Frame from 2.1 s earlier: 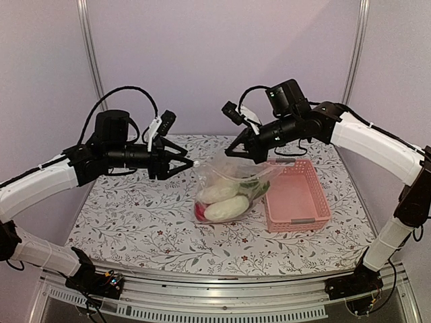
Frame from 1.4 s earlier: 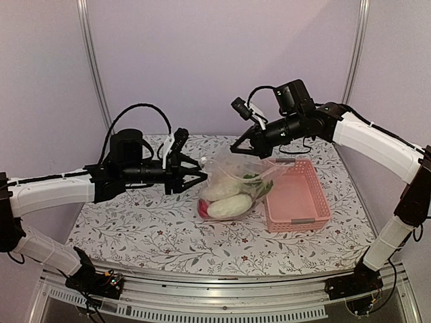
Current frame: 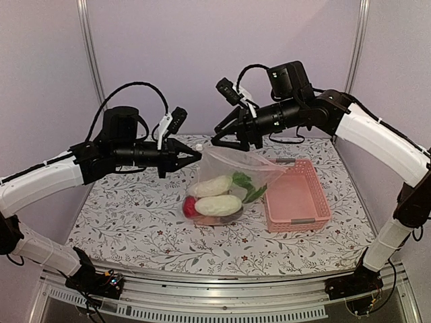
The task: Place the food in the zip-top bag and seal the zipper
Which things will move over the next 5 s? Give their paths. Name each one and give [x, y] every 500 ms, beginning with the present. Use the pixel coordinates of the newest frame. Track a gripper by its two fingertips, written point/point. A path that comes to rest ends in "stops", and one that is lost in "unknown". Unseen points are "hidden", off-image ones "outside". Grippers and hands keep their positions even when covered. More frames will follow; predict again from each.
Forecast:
clear zip-top bag of vegetables: [227, 185] [226, 188] [226, 189] [225, 189] [222, 187] [218, 185] [215, 183] [208, 184] [203, 186] [201, 186] [197, 186]
robot's left gripper: [201, 156]/[201, 156] [199, 158]/[199, 158] [199, 158]/[199, 158] [199, 155]/[200, 158] [197, 155]/[197, 155] [180, 151]/[180, 151] [180, 149]/[180, 149] [175, 148]/[175, 148] [174, 149]/[174, 149] stops
robot's right gripper: [213, 141]/[217, 131] [200, 153]/[203, 144] [197, 154]/[198, 150] [198, 152]/[198, 151] [205, 153]/[205, 152] [264, 164]/[265, 163] [269, 164]/[270, 163] [274, 167]/[280, 158] [262, 188]/[265, 180] [249, 212]/[251, 201] [240, 205]/[243, 194]

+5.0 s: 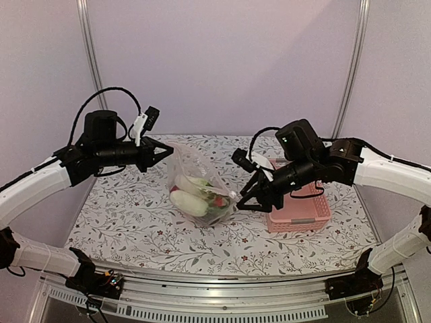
clear zip-top bag of vegetables: [197, 186] [194, 186] [193, 186] [194, 185] [198, 194] [199, 197] [199, 200] [198, 203] [195, 202] [195, 201] [207, 201]
robot's left gripper: [172, 150]/[172, 150] [171, 149]/[171, 149] [170, 148]/[170, 148] [165, 148]/[169, 150] [175, 116]/[181, 128] [213, 154]/[215, 166] [218, 166]/[218, 175] [223, 174]/[223, 182] [222, 177]/[222, 187] [224, 176]/[224, 179] [223, 172]/[223, 174]
robot's right gripper: [237, 207]/[241, 196] [229, 213]/[232, 200] [219, 209]/[223, 199] [225, 197]/[225, 196] [223, 189]/[223, 189] [224, 193]/[224, 193] [223, 194]/[223, 194] [224, 194]/[224, 194] [222, 189]/[222, 189] [222, 188]/[222, 188] [231, 179]/[231, 179]

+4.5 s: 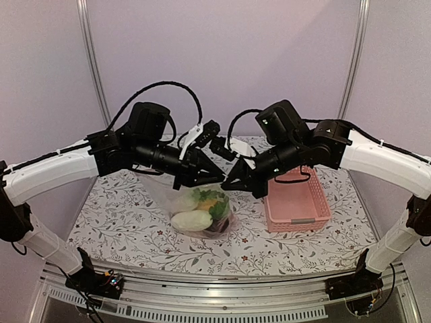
clear zip-top bag of vegetables: [195, 201] [207, 201] [218, 198] [227, 192] [232, 192] [231, 194] [230, 194] [223, 190] [209, 192] [211, 199] [212, 199]
robot's left gripper: [224, 176]/[224, 179] [223, 172]/[223, 174] [180, 168]/[180, 169] [173, 173]/[174, 174] [166, 174]/[173, 187] [187, 174]/[190, 181] [186, 181]/[188, 186] [186, 167]/[186, 167] [191, 164]/[191, 164] [193, 175]/[193, 175] [193, 175]/[193, 175]
robot's right gripper: [222, 188]/[222, 188] [231, 179]/[231, 179] [267, 160]/[267, 160] [267, 159]/[267, 159] [270, 158]/[270, 158] [269, 160]/[269, 160] [267, 160]/[267, 160] [265, 154]/[270, 149] [224, 153]/[230, 140] [192, 162]/[195, 151] [190, 167]/[191, 160]

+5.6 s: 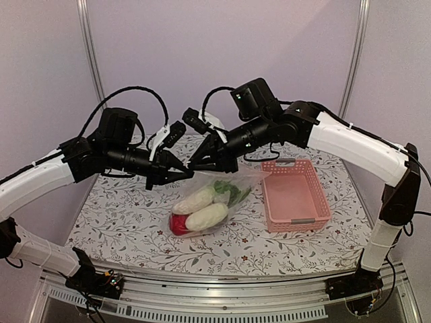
clear zip-top bag of vegetables: [213, 199] [211, 197] [206, 193] [209, 191] [208, 188] [206, 186] [204, 186] [203, 186] [206, 188] [209, 191] [211, 192]
robot's left gripper: [193, 175]/[193, 175] [189, 175]/[189, 175] [174, 168]/[174, 168] [174, 167]/[174, 167] [175, 161]/[175, 161] [174, 158]/[174, 158] [170, 158]/[170, 158] [168, 158]/[168, 158] [157, 117]/[166, 125] [217, 139]/[223, 149] [235, 150]/[238, 158]
robot's right gripper: [189, 168]/[189, 165] [195, 167]/[195, 167] [254, 174]/[255, 173] [268, 176]/[269, 174] [265, 179]/[269, 172] [258, 171]/[259, 168] [254, 173]/[256, 169] [253, 174]/[254, 173] [241, 157]/[241, 157] [237, 164]/[237, 164] [236, 167]/[236, 167]

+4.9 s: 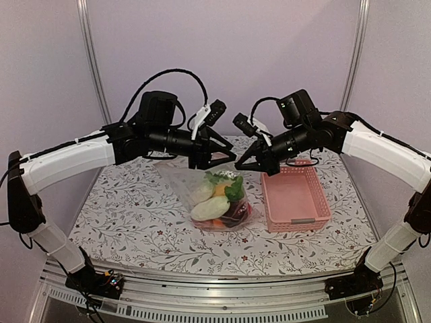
clear zip-top bag of vegetables: [211, 192] [211, 192] [211, 192] [211, 193] [211, 193] [207, 195] [197, 197] [200, 195] [201, 196] [207, 194] [223, 190]
robot's left gripper: [232, 148]/[235, 158] [237, 156]/[238, 158] [236, 153]/[238, 159] [237, 155]/[238, 160] [238, 158]/[238, 159] [201, 160]/[201, 161] [192, 162]/[193, 162] [203, 159]/[203, 159] [207, 156]/[208, 159] [207, 159]/[208, 160] [197, 161]/[198, 162]
robot's right gripper: [236, 167]/[236, 167] [238, 168]/[238, 168] [239, 167]/[239, 167] [240, 167]/[240, 167] [242, 166]/[242, 166] [272, 152]/[272, 152] [238, 158]/[240, 148] [217, 167]/[218, 161] [215, 162]/[215, 162] [227, 159]/[227, 159] [254, 148]/[254, 148]

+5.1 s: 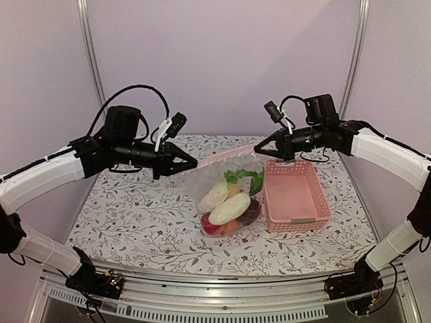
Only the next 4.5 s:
clear zip-top bag of vegetables: [226, 189] [234, 186] [236, 181] [236, 182] [233, 188] [231, 193] [230, 194] [230, 193] [225, 190] [219, 187]
robot's left gripper: [195, 163]/[195, 163] [185, 164]/[186, 166] [182, 162]/[189, 172] [201, 156]/[202, 158] [210, 146]/[210, 146] [216, 168]/[216, 168] [215, 167]/[215, 167] [215, 166]/[216, 168] [214, 164]/[214, 164] [186, 156]/[186, 156]
robot's right gripper: [258, 149]/[258, 149] [266, 149]/[266, 149] [274, 148]/[274, 148] [273, 148]/[273, 148] [265, 125]/[270, 122] [218, 161]/[221, 151] [216, 162]/[218, 157] [215, 162]/[215, 161] [216, 160]/[217, 159] [274, 176]/[275, 176]

